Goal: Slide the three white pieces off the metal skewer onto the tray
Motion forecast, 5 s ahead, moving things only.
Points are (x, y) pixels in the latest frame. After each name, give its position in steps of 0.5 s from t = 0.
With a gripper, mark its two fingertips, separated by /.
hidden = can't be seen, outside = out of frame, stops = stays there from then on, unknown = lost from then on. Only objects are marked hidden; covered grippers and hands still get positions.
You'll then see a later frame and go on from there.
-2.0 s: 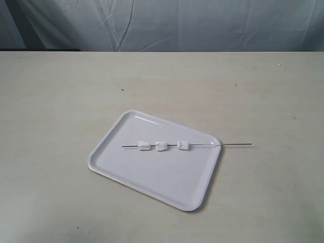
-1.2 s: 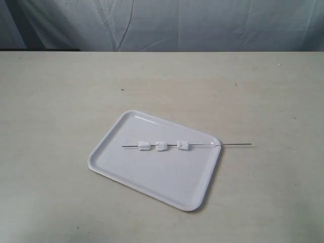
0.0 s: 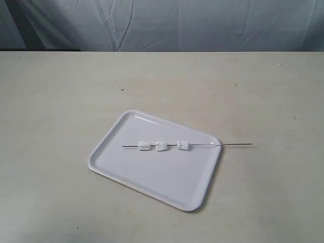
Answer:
metal skewer: (187, 145) (187, 145) (187, 145) (187, 145) (187, 145) (187, 145) (187, 145) (182, 45) (280, 21) (281, 32) (262, 36)
white piece: (144, 146) (144, 146) (144, 146) (144, 146) (144, 146) (144, 146) (144, 143) (131, 19) hidden hidden hidden
white piece: (161, 146) (161, 146) (161, 146) (161, 146) (161, 146) (161, 146) (161, 144) (153, 30) hidden hidden hidden
white piece: (183, 146) (183, 146) (183, 146) (183, 146) (183, 146) (183, 146) (183, 145) (182, 44) hidden hidden hidden
robot's right gripper: outside outside (272, 139)/(280, 120) (236, 143)/(235, 125) (232, 153)/(229, 136) (234, 155)/(232, 146) (234, 153)/(234, 153) (240, 81)/(240, 80) (281, 16)/(282, 15) (270, 69)/(270, 68) (248, 124)/(249, 123)

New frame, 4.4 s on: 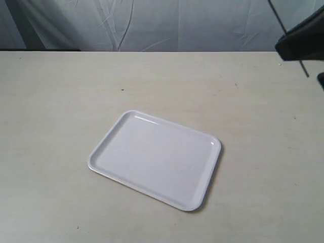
metal skewer: (285, 31) (265, 35) (246, 39) (225, 52) (199, 103) (177, 137) (156, 149) (144, 158) (142, 167) (139, 172) (135, 174)
white piece: hidden hidden hidden (207, 2) (181, 54) (158, 90) (141, 101) (133, 109) (135, 121) (134, 127) (129, 128)
white piece: hidden hidden hidden (210, 15) (186, 67) (163, 102) (145, 113) (136, 121) (137, 132) (135, 138) (130, 139)
white piece: hidden hidden hidden (223, 42) (196, 94) (173, 126) (153, 137) (141, 144) (140, 153) (137, 159) (133, 162)
robot's left gripper: outside outside outside (6, 135)/(6, 135) (73, 125)/(73, 125) (100, 134)/(103, 131) (114, 124)/(117, 120) (118, 118)/(121, 114) (138, 136)/(142, 131) (134, 133)/(141, 125) (131, 134)/(139, 127)
robot's right gripper: (280, 51)/(281, 49) (250, 123)/(251, 123) (246, 118)/(247, 118) (234, 113)/(235, 113) (215, 161)/(216, 161) (191, 194)/(192, 194) (169, 207)/(170, 207) (142, 205)/(143, 205) (138, 224)/(139, 224) (138, 228)/(139, 228) (134, 233)/(135, 233)

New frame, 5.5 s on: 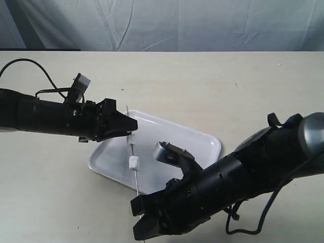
metal skewer: (136, 174) (136, 174) (138, 180) (156, 217) (187, 186) (164, 167) (159, 168) (163, 183) (182, 219) (182, 189) (161, 157)
white piece: (130, 126) (130, 125) (130, 121) hidden (137, 126) hidden hidden hidden hidden hidden hidden
white piece: (131, 140) (132, 139) (133, 145) (146, 185) (175, 153) (159, 132) (153, 130) (148, 129) (143, 130) (167, 129) hidden
white piece: (134, 163) (135, 162) (136, 169) (154, 211) (185, 179) (162, 154) (156, 156) (161, 174) (181, 216) (179, 181) (159, 146)
robot's left gripper: (133, 130)/(139, 125) (135, 129)/(139, 125) (134, 126)/(138, 122) (133, 120)/(137, 117) (132, 122)/(138, 116) (154, 135)/(161, 127) (152, 134)/(158, 127) (150, 133)/(154, 129) (142, 122)/(147, 119) (146, 129)/(156, 120) (153, 140)/(162, 130)
robot's right gripper: (135, 235)/(136, 235) (136, 234)/(137, 234) outside outside outside (167, 227)/(168, 227) (158, 224)/(159, 224) outside outside outside (160, 211)/(160, 211)

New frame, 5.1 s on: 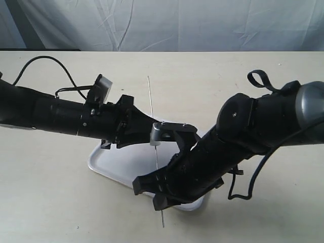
metal skewer: (156, 151) (155, 152) (153, 154) (153, 160) (160, 187) (184, 206) (199, 173) (184, 172) (168, 170) (158, 170) (158, 170)
white piece: (154, 140) (153, 139) (152, 138) (150, 137) (144, 139) (139, 142) (138, 154) (135, 152) (132, 150) stops
white tray: (155, 160) (155, 160) (155, 160) (155, 160) (155, 160) (155, 160) (155, 160) (153, 158) (151, 156) stops
robot's left gripper: (155, 138)/(163, 127) (156, 137)/(163, 127) (158, 135)/(162, 130) (155, 135)/(160, 130) (148, 136)/(153, 132) (140, 135)/(146, 131) (141, 134)/(146, 132) (132, 133)/(133, 133) (97, 115)/(97, 115) (22, 86)/(22, 86) outside
robot's right gripper: (156, 207)/(157, 207) (151, 200)/(152, 200) (151, 198)/(152, 198) (151, 218)/(152, 218) outside outside (221, 229)/(222, 229) (188, 214)/(193, 210) (186, 208)/(195, 202) (169, 122)/(178, 116) (240, 73)/(252, 66)

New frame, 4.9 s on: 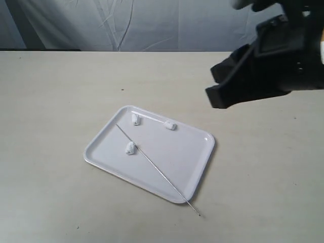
robot's left gripper: outside outside (2, 121)/(2, 121) outside outside outside outside stops
robot's right gripper: (218, 74)/(229, 67) outside outside outside outside outside outside outside outside stops

